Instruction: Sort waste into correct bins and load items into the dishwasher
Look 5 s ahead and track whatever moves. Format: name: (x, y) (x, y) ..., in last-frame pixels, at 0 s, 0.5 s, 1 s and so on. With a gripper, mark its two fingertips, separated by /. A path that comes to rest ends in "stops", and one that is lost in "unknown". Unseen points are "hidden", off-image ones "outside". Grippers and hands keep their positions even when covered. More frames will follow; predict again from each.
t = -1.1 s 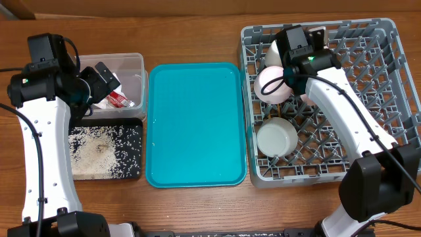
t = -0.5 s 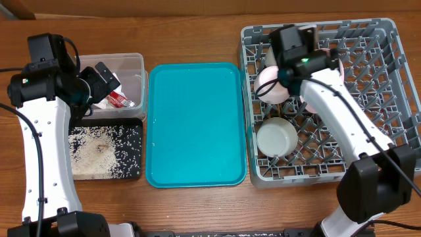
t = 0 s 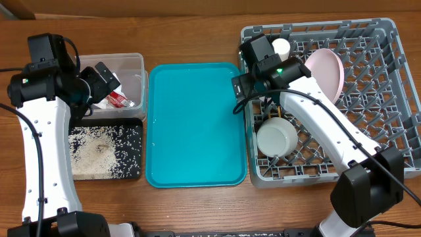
robot's left gripper: (89, 107)/(116, 83) (89, 107)/(116, 83) (89, 107)/(116, 83) (89, 107)/(116, 83) (89, 107)/(116, 83) (89, 107)/(116, 83) (89, 107)/(116, 83) (89, 107)/(116, 83) (89, 107)/(116, 83) (89, 107)/(116, 83) (97, 104)/(126, 81)
robot's right gripper: (241, 89)/(272, 78) (237, 91)/(267, 81) (241, 85)/(274, 74) (319, 75)/(373, 66) (345, 126)/(392, 129) (322, 123)/(351, 127) (308, 131)/(341, 131) stops

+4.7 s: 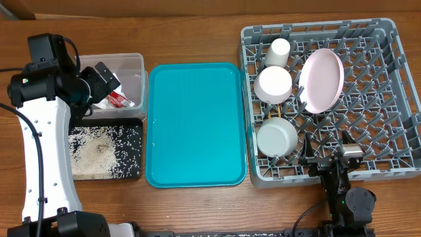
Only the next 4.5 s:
robot's left gripper: (89, 107)/(116, 83) (113, 99)/(146, 80) (116, 110)/(153, 97) (122, 124)/(154, 116) (116, 131)/(145, 127) (117, 141)/(148, 137) (114, 139)/(149, 139) stops

